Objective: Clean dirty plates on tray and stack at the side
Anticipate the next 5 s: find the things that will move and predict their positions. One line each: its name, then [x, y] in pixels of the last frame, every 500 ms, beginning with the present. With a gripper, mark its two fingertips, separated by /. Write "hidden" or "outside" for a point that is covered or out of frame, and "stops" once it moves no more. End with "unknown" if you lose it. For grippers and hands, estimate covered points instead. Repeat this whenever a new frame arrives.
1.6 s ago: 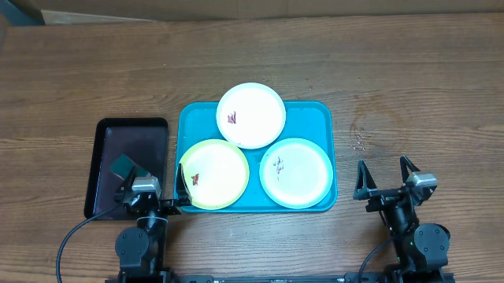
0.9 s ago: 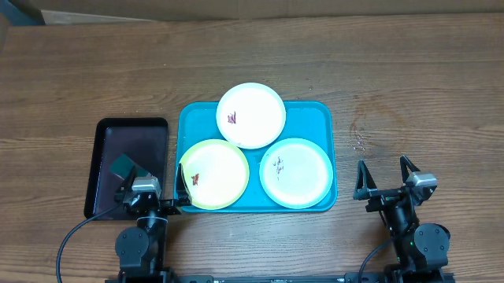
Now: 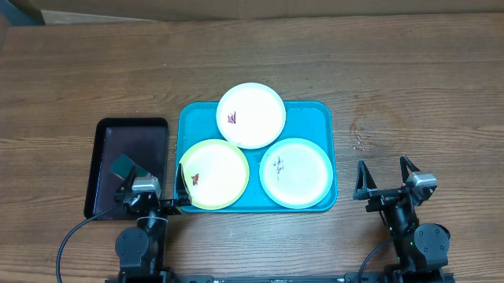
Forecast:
robot's left gripper: [136, 168]/[178, 165] [136, 168]/[178, 165] [136, 168]/[178, 165] [136, 168]/[178, 165] [136, 167]/[178, 165] [152, 154]/[190, 175] [142, 157]/[185, 156] [120, 137]/[163, 128] [93, 151]/[131, 128] [96, 161]/[131, 135] [110, 177]/[140, 152]

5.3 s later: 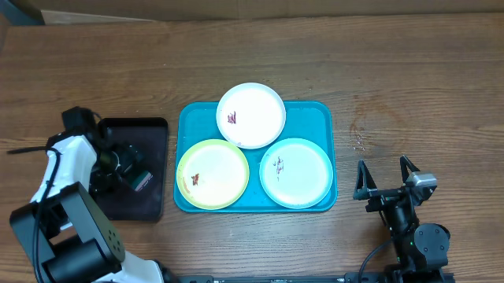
robot's left gripper: [114, 189]/[138, 163] [125, 183]/[137, 169] [125, 183]/[143, 160] [135, 187]/[145, 175] [128, 184]/[148, 158] [125, 168]/[127, 166] [110, 174]/[134, 147] [113, 173]/[131, 152] [133, 182]/[137, 176] [122, 183]/[144, 155] [123, 177]/[133, 165]

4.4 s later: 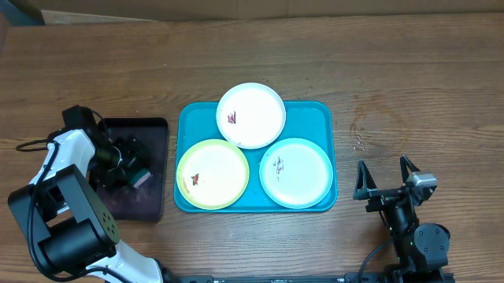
green sponge: [132, 171] [132, 173] [131, 175] [131, 176] [131, 177] [119, 160] [109, 147] [120, 158] [124, 159] [124, 152] [131, 172]
robot's left gripper: [124, 184]/[146, 156] [120, 180]/[137, 160] [122, 179]/[135, 165] [121, 183]/[135, 167] [131, 176]/[132, 176] [118, 149]/[119, 148] [115, 152]/[115, 152] [99, 122]/[99, 121] [124, 159]/[125, 159] [104, 125]/[104, 125] [109, 133]/[109, 132]

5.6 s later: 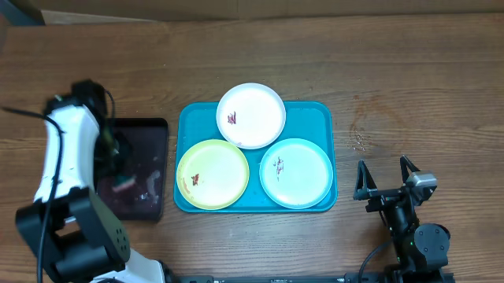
green sponge: [121, 178] [164, 173] [206, 168] [214, 171] [214, 176] [214, 178] [214, 178] [212, 177] [206, 176] [201, 175] [201, 175]
robot's left gripper: [115, 171]/[115, 171] [114, 108]/[115, 108] [215, 156]/[216, 156] [217, 169]/[217, 169] [216, 169]/[217, 169] [216, 171]/[216, 171] [216, 171]/[216, 171] [214, 170]/[215, 170] [207, 169]/[207, 169] [200, 169]/[200, 169] [200, 169]/[200, 169]
robot's right gripper: [361, 161]/[401, 157] [361, 161]/[401, 158] [361, 161]/[401, 158] [361, 161]/[401, 157] [363, 159]/[401, 149] [352, 182]/[386, 149] [328, 124]/[356, 101] [281, 124]/[306, 118] [246, 142]/[270, 138] [243, 147]/[258, 146] [243, 156]/[257, 155]

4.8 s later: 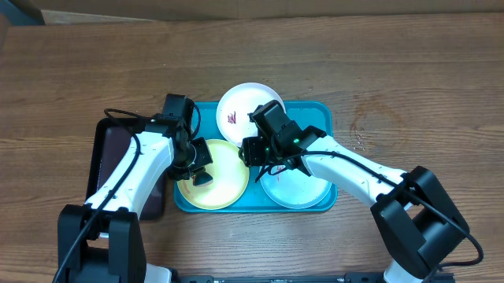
green sponge: [201, 175] [202, 175] [202, 174] [206, 180] [209, 187] [212, 188] [200, 186] [191, 156] [211, 165] [194, 174] [172, 164]
robot's left gripper: [200, 169]/[200, 169] [200, 169]/[200, 169] [200, 167]/[201, 167] [209, 171]/[209, 171] [203, 181]/[220, 176] [210, 180]/[211, 180] [189, 180]/[189, 180] [188, 144]/[188, 144] [208, 159]/[208, 159] [182, 168]/[182, 168] [159, 161]/[159, 161]
robot's right gripper: [242, 154]/[256, 153] [238, 166]/[250, 164] [242, 164]/[248, 164] [246, 164]/[246, 164] [247, 165]/[247, 165] [247, 164]/[247, 164] [246, 164]/[246, 164] [246, 164]/[246, 164] stops

